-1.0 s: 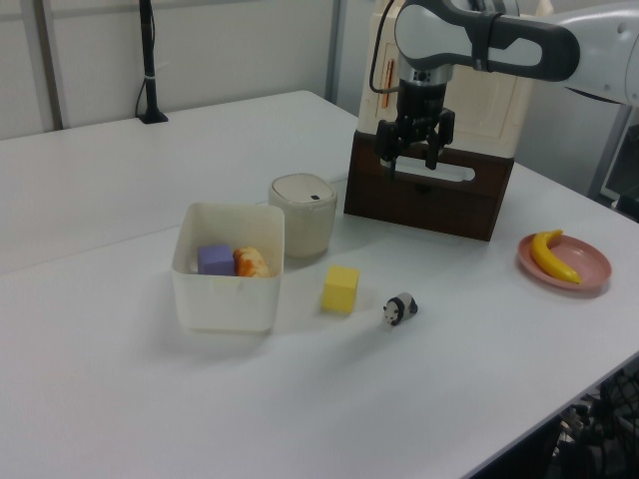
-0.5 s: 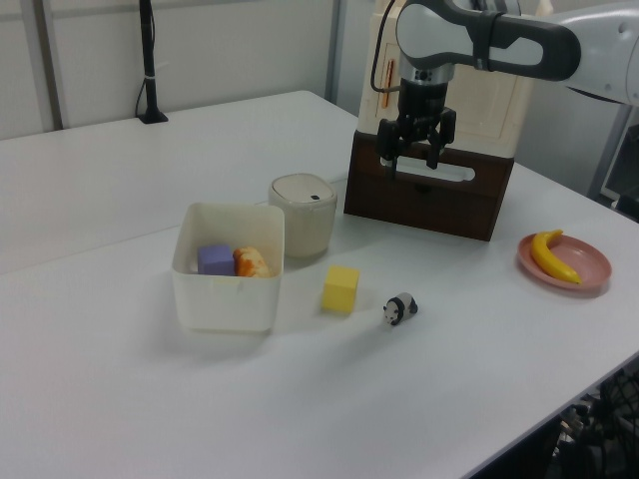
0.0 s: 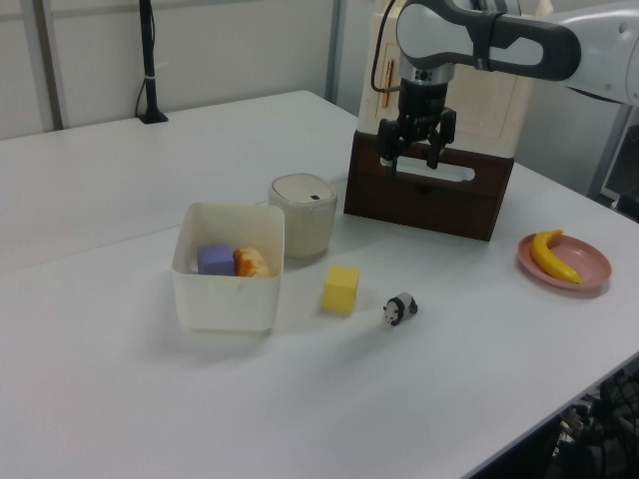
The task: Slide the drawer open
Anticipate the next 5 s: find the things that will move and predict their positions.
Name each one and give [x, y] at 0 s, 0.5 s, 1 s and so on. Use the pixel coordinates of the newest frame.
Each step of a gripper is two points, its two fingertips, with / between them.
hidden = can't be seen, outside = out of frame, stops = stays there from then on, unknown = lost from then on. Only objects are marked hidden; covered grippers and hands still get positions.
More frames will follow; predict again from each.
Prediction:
gripper: [430, 167]/[391, 176] [431, 167]/[392, 176] [429, 168]/[390, 176] [428, 168]/[391, 177] [434, 162]/[408, 176] [434, 161]/[417, 179] [429, 153]/[412, 176] [428, 160]/[412, 185] [430, 170]/[414, 194] [426, 174]/[410, 198] [422, 176]/[407, 200]

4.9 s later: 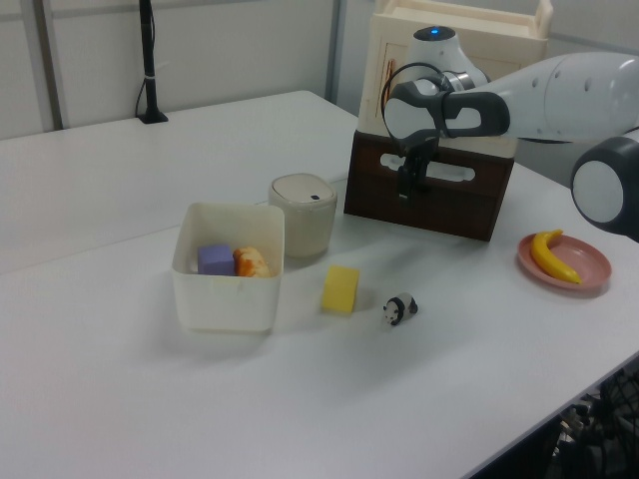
brown drawer with white handle: [428, 169] [428, 169] [428, 170] [428, 172] [425, 176] [418, 181] [413, 186] stops
gripper: [421, 178]/[406, 202] [432, 153]/[415, 177] [429, 173]/[413, 197] [424, 182]/[412, 199] [417, 194]/[408, 209] [406, 202]/[401, 211] [400, 208]/[395, 217] [392, 207]/[386, 218] [411, 174]/[394, 196] [422, 162]/[394, 179] [433, 163]/[396, 173]

